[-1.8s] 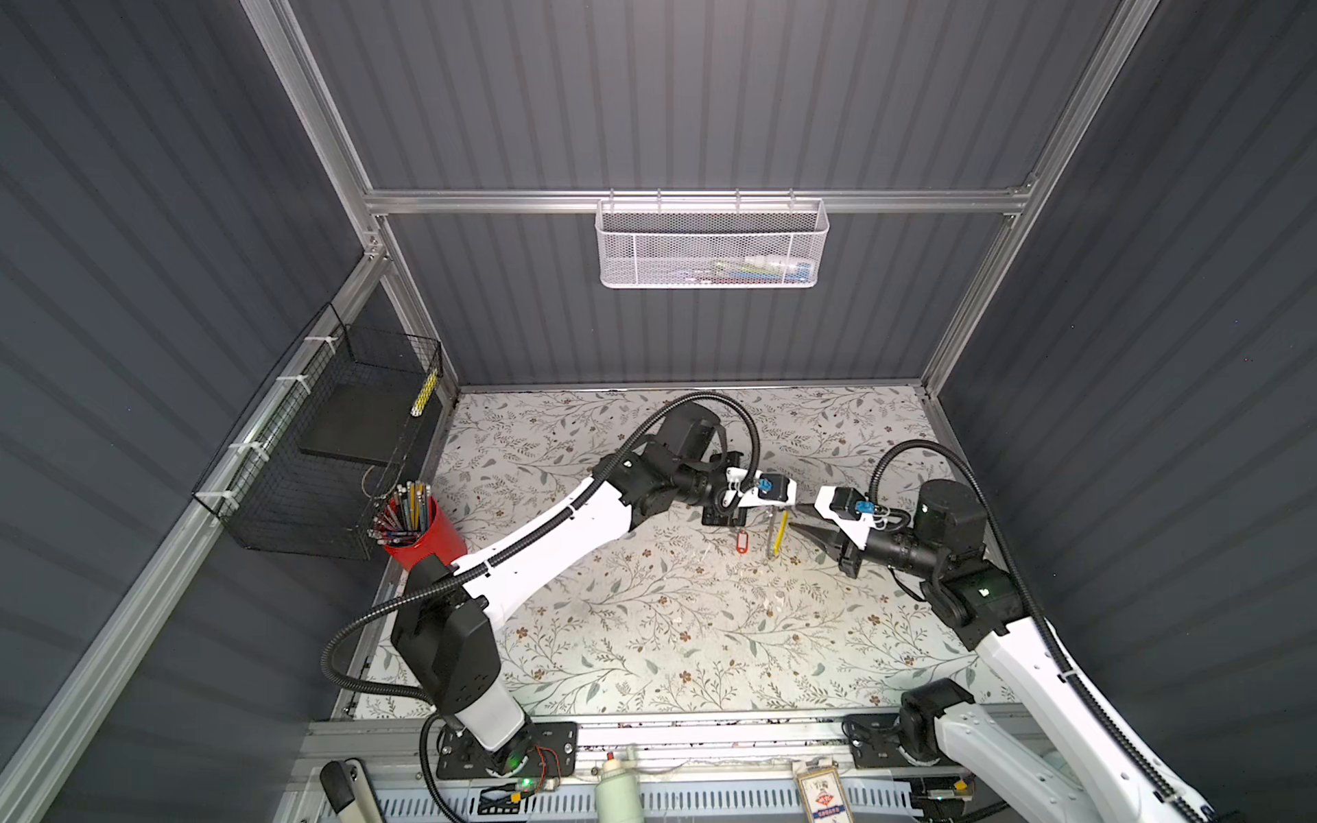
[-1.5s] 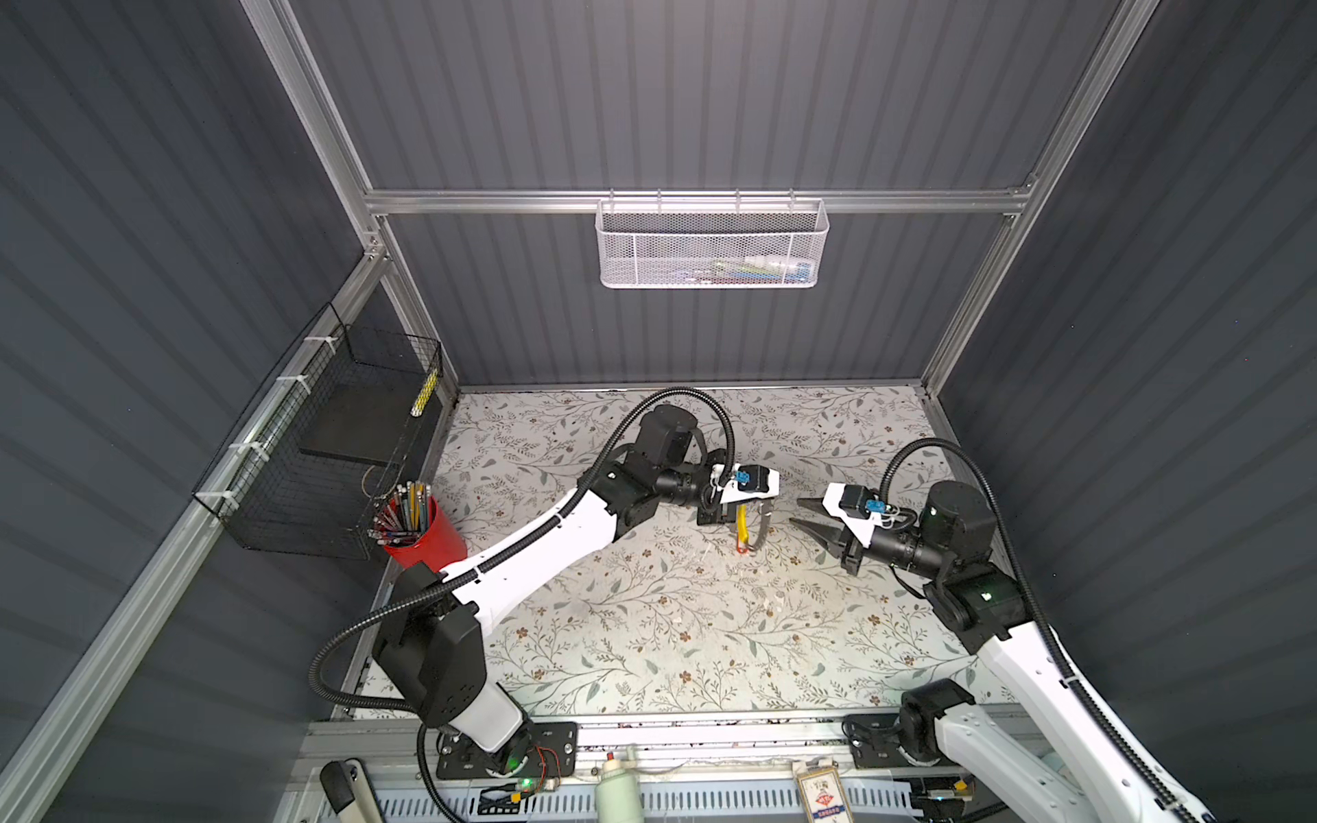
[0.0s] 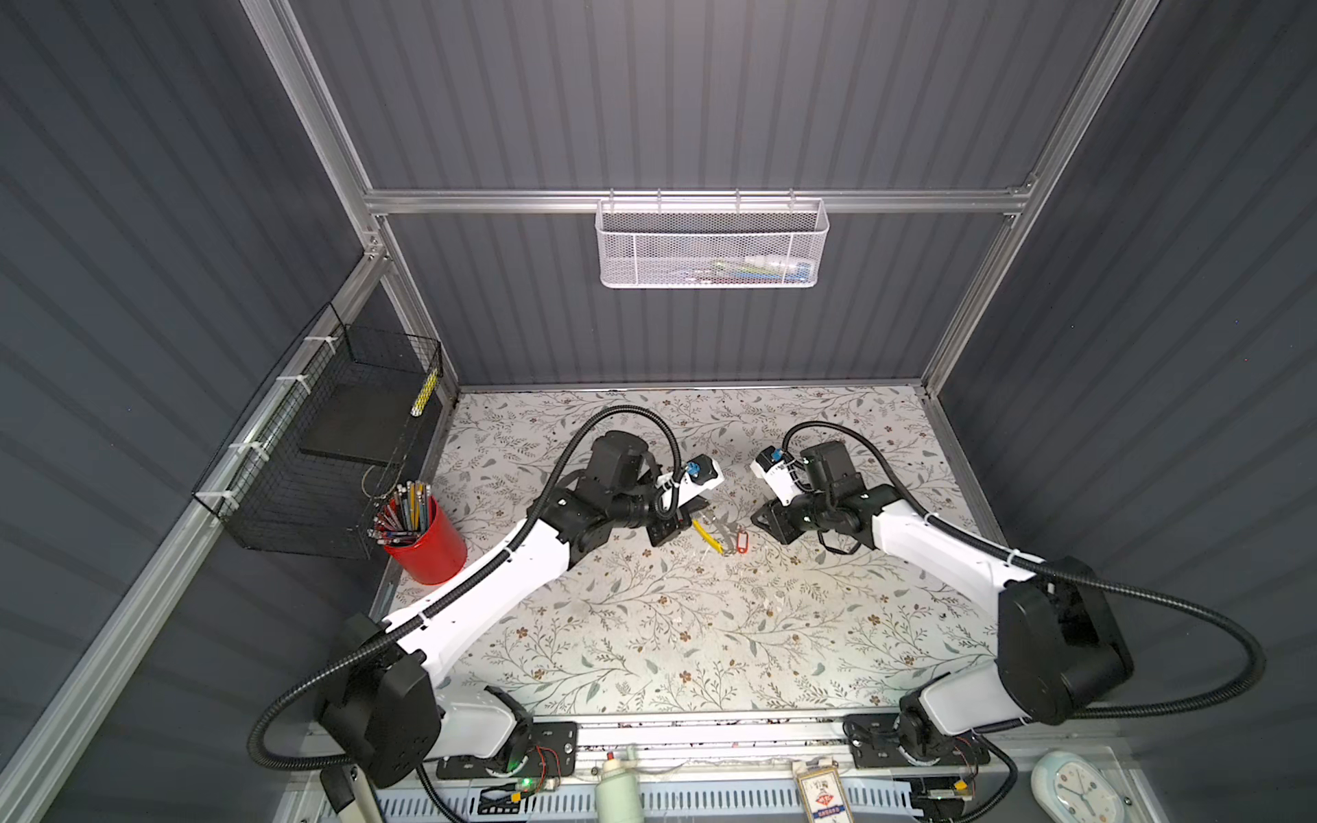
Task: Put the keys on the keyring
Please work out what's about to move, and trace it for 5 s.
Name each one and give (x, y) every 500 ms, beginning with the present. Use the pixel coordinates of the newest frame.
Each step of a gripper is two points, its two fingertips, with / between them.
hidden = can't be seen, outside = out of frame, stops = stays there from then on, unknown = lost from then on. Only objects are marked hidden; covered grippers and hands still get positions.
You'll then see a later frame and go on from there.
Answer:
key with red tag: (741, 539) (741, 539) (741, 539) (741, 539) (741, 539) hidden hidden hidden (747, 506) stops
robot's left gripper: (704, 503)/(704, 503) (692, 500)/(692, 500) (690, 502)/(690, 502) (689, 502)/(689, 502) (688, 501)/(688, 501) (688, 506)/(688, 506) (691, 499)/(691, 499) (704, 497)/(704, 497) (728, 507)/(728, 507) (733, 497)/(733, 497) (737, 501)/(737, 501)

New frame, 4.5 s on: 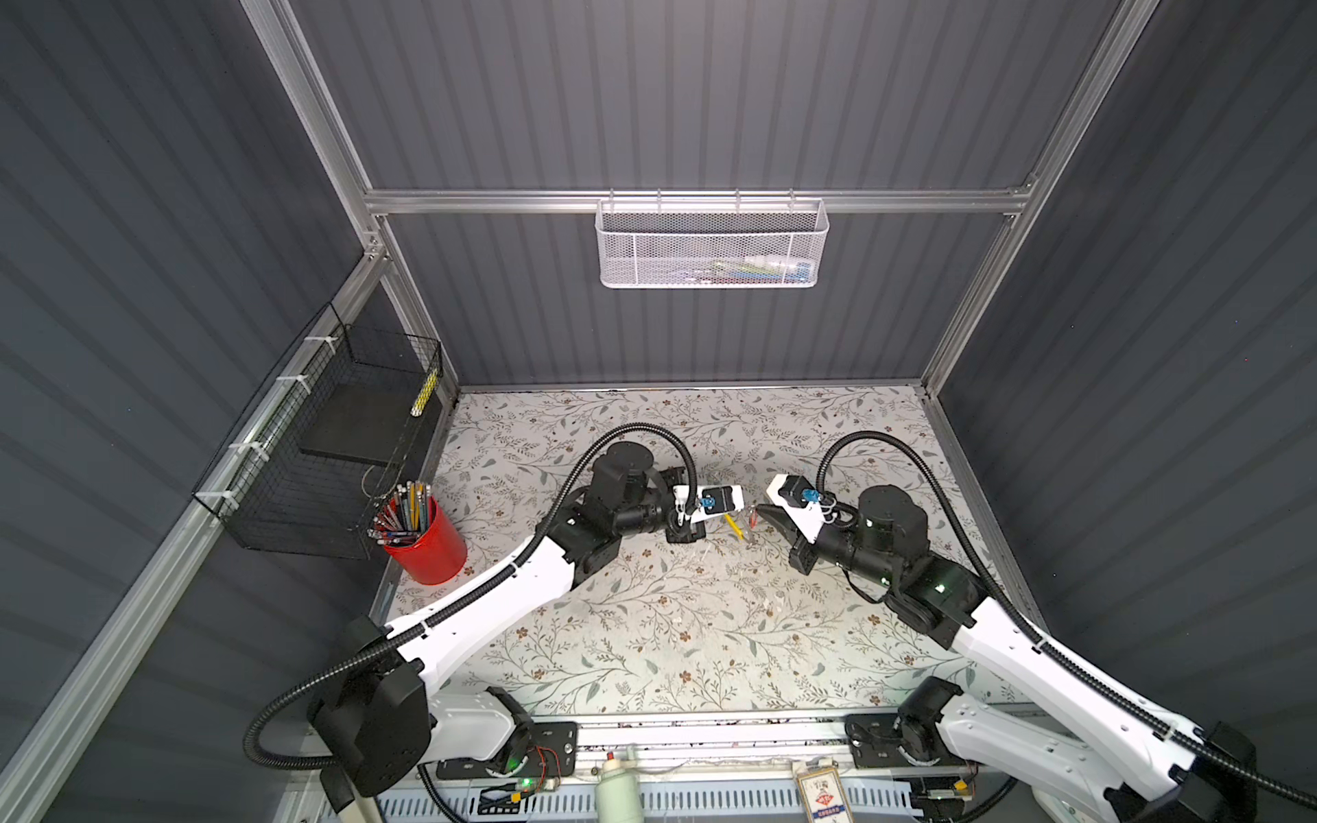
large metal keyring with yellow sleeve: (737, 527) (737, 534) (738, 530) (739, 521) (739, 521) (739, 523) (722, 527) (703, 533) (724, 545) stops
key with red tag: (751, 516) (749, 511) hidden hidden hidden hidden hidden hidden (712, 578) stops
robot's left gripper: (733, 497)/(733, 497) (737, 501)/(737, 501) (737, 496)/(737, 496) (736, 489)/(736, 489) (741, 494)/(741, 494) (739, 491)/(739, 491) (724, 495)/(724, 496) (703, 502)/(703, 502) (715, 513)/(715, 513) (727, 515)/(727, 515) (730, 516)/(730, 516)
robot's right gripper: (758, 506)/(758, 506) (751, 503)/(751, 503) (751, 495)/(752, 495) (760, 489)/(761, 489) (758, 488)/(758, 487) (756, 488)/(756, 488) (758, 506)/(759, 506) (744, 562)/(744, 562) (757, 530)/(765, 514) (748, 519)/(751, 501) (740, 520)/(742, 507)

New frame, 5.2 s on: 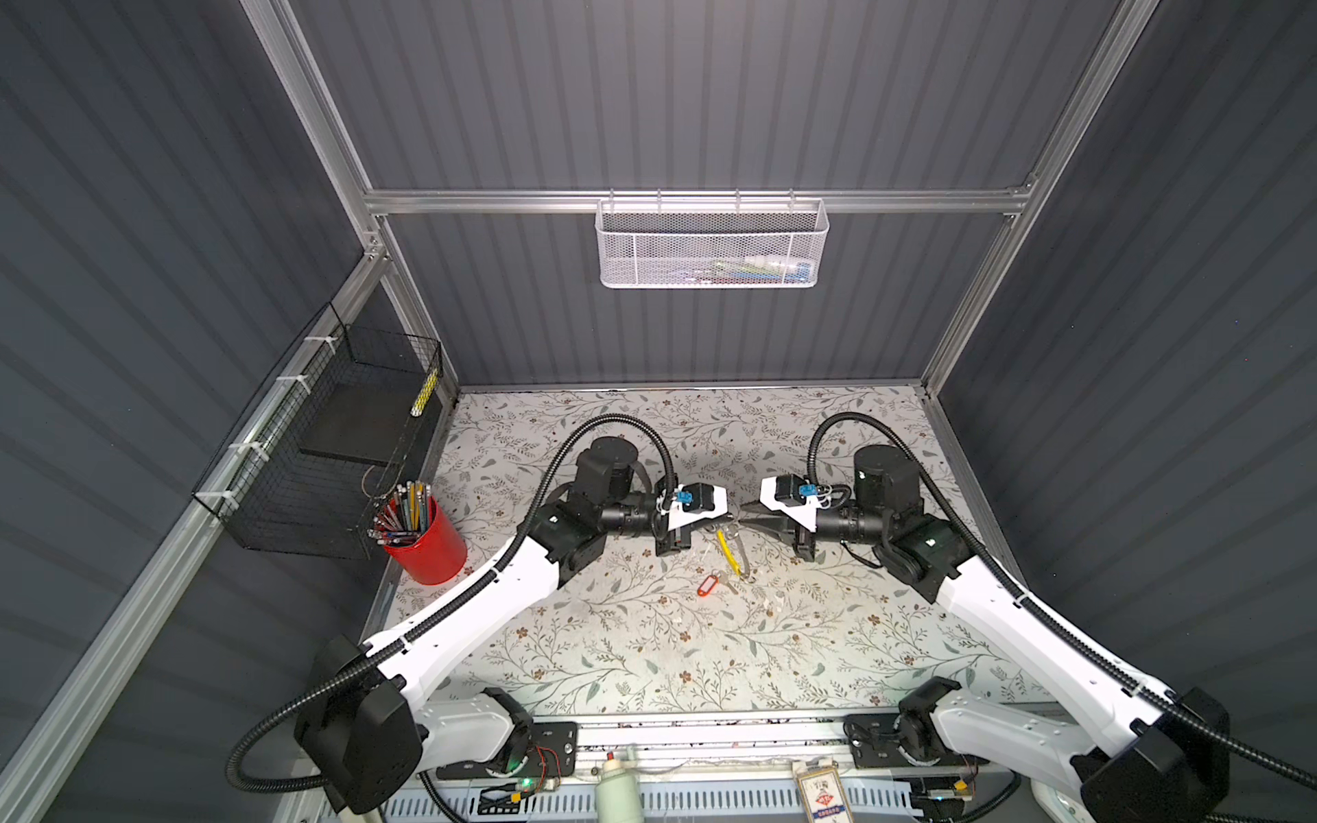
large metal keyring with yellow sleeve: (733, 549) (728, 549) (722, 547) (728, 547) (727, 546) (730, 544) (727, 541) (691, 544) (668, 545) stops
robot's left gripper: (731, 517)/(731, 517) (730, 517)/(731, 517) (729, 516)/(729, 516) (727, 507)/(728, 518) (724, 512)/(724, 514) (725, 515)/(725, 515) (724, 512)/(724, 512) (670, 515)/(670, 515) (657, 518)/(657, 518) stops
robot's right gripper: (739, 519)/(741, 507) (735, 521)/(736, 510) (730, 516)/(731, 514) (733, 515)/(733, 515) (735, 514)/(735, 514) (734, 520)/(735, 509) (739, 524)/(744, 500) (741, 548)/(746, 531) (707, 535)/(718, 527) (700, 566)/(722, 551) (704, 577)/(728, 559)

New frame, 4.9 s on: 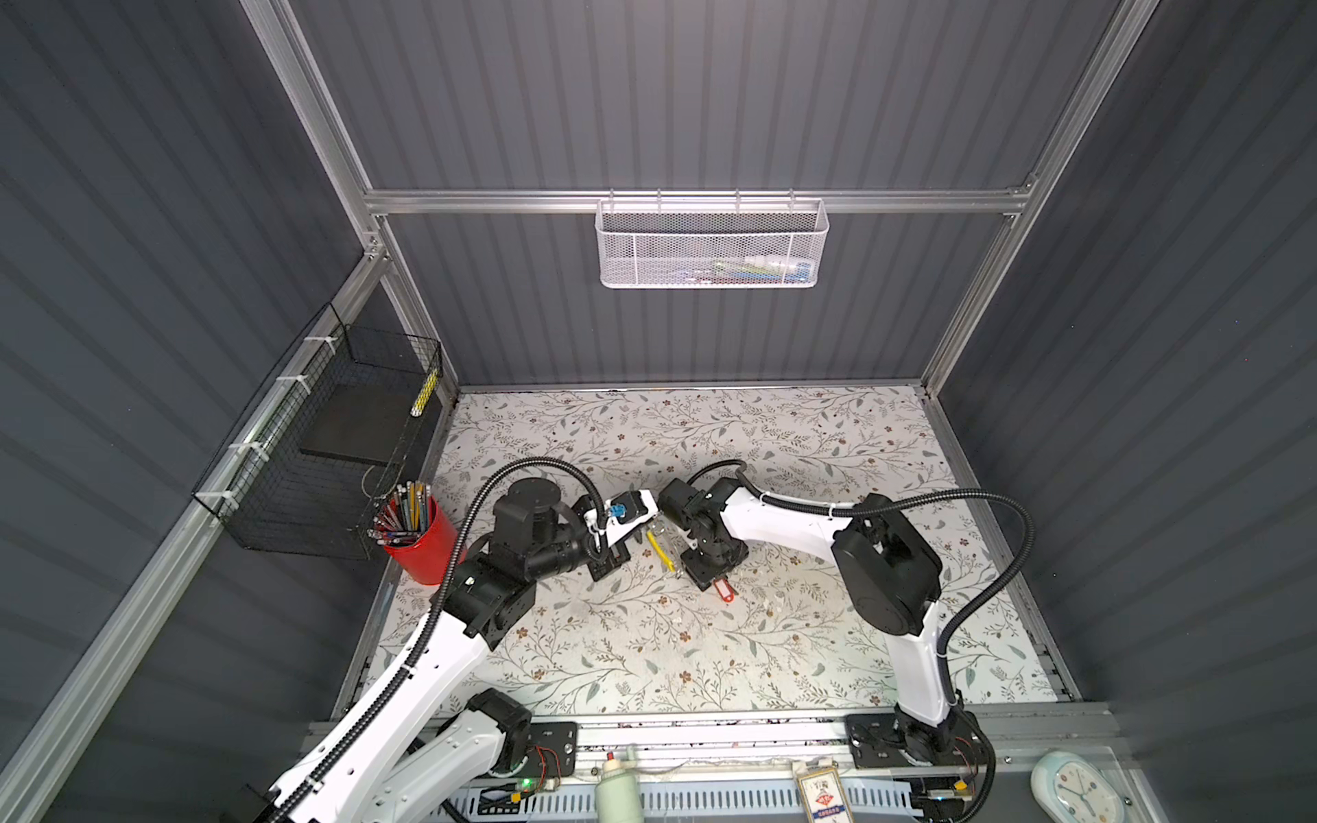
robot's right gripper: (699, 578)/(723, 560) (741, 581)/(764, 561) (719, 570)/(730, 556) (714, 575)/(721, 565) (712, 580)/(718, 570) (713, 576)/(717, 571) (717, 571)/(717, 571) (714, 575)/(722, 564) (718, 572)/(722, 565) (721, 564)/(722, 562) (718, 551)/(718, 551)

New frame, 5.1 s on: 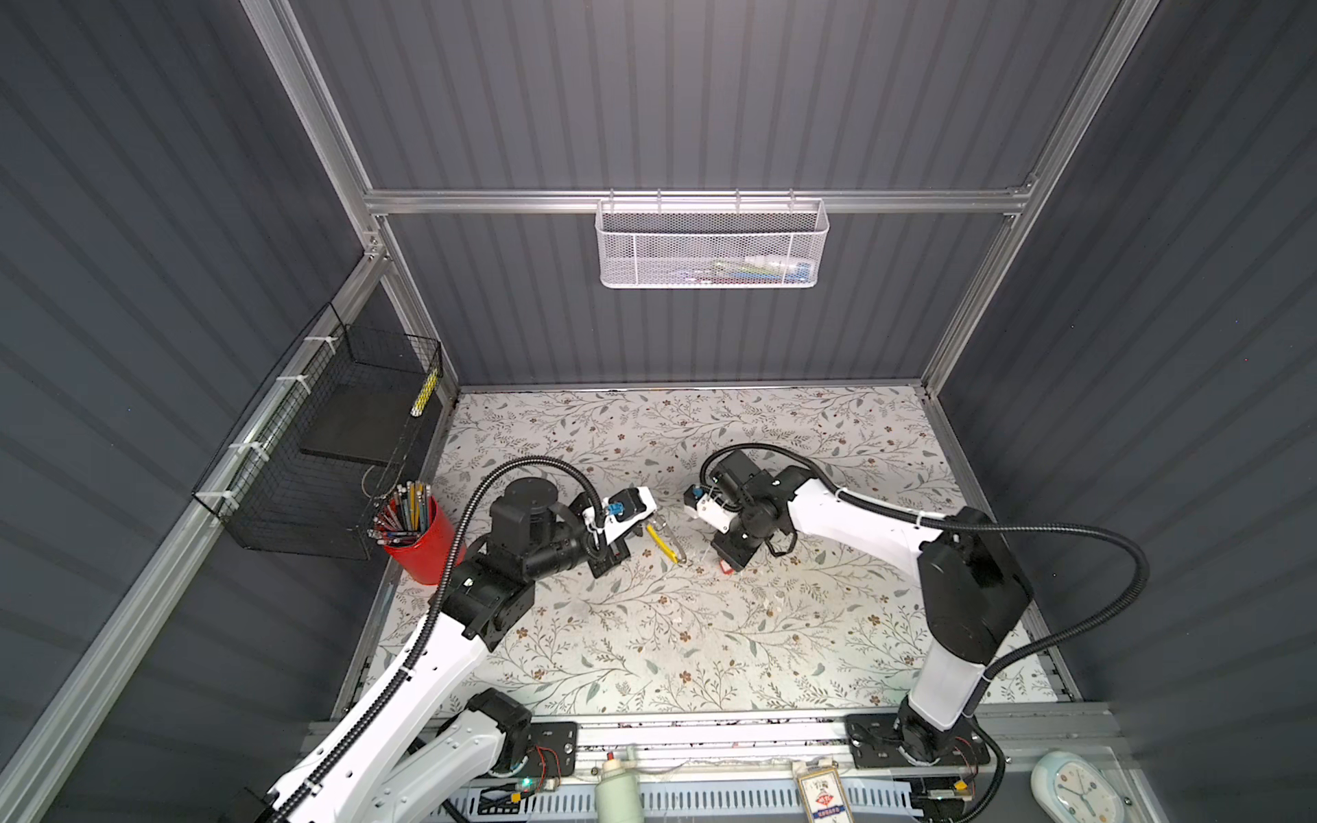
large metal keyring with yellow sleeve: (665, 541) (680, 536) (696, 532) (707, 528) (711, 525) (719, 530) (724, 529) (731, 529) (732, 534) stops
key with red tag: (724, 564) (723, 545) (721, 526) (721, 513) (722, 511) (724, 509) (724, 507) (727, 508) (731, 507) stops
robot's left gripper: (650, 513)/(650, 514) (666, 512)/(666, 512) (700, 511)/(700, 511) (703, 497)/(703, 497) (708, 496)/(708, 496) (709, 498)/(709, 498) (711, 497)/(711, 497) (723, 501)/(723, 501) stops
robot's right gripper: (720, 549)/(720, 549) (739, 508)/(739, 508) (724, 500)/(724, 500) (721, 500)/(721, 500) (724, 493)/(724, 493) (726, 492)/(726, 491) (727, 492)/(727, 492) (741, 501)/(751, 481) (746, 508)/(752, 486) (739, 505)/(742, 490) (738, 502)/(739, 499)

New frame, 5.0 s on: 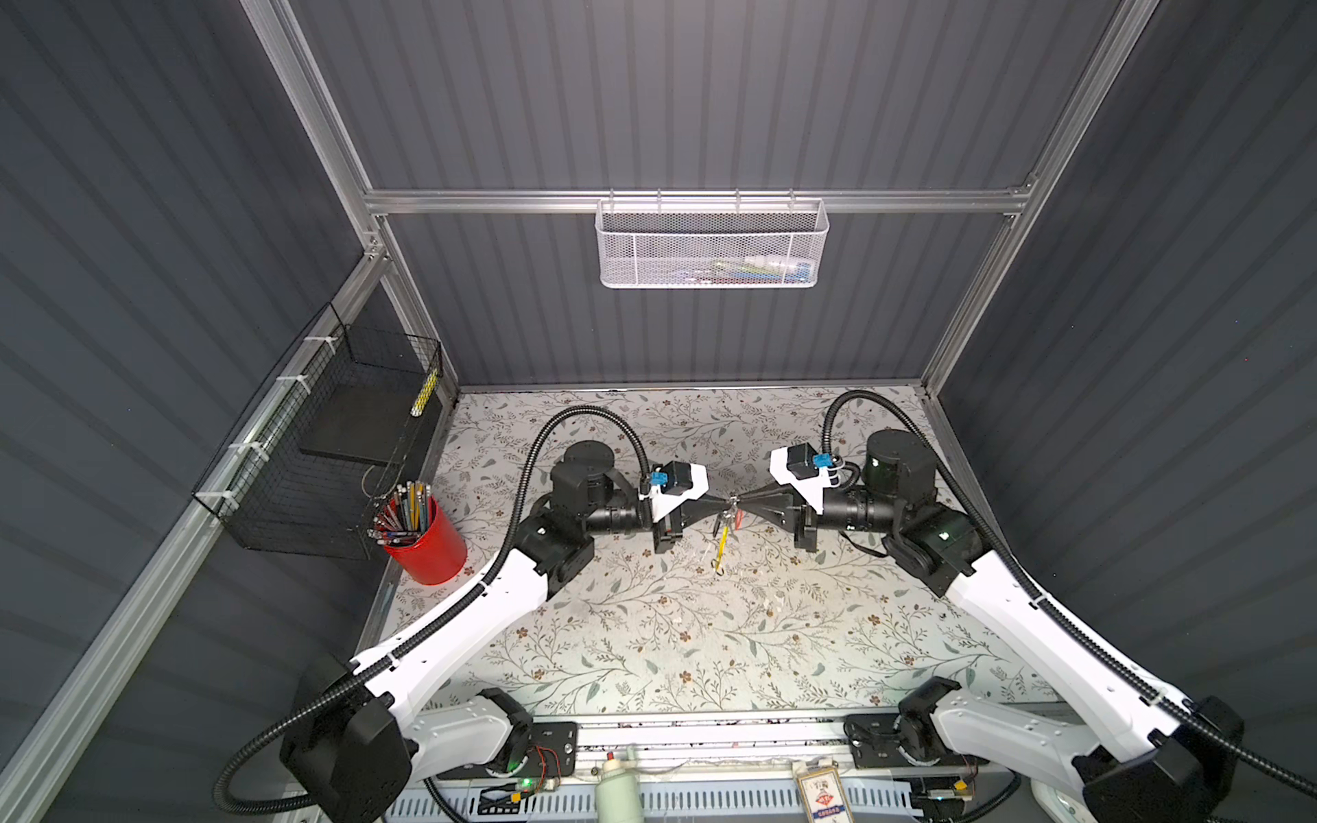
robot's left gripper: (730, 506)/(730, 506) (730, 501)/(731, 509) (723, 476)/(725, 495) (730, 498)/(731, 511) (734, 494)/(735, 508) (735, 490)/(736, 506) (737, 491)/(738, 507) (742, 503)/(743, 508) (743, 506)/(743, 506) (743, 500)/(743, 500) (744, 483)/(744, 483)

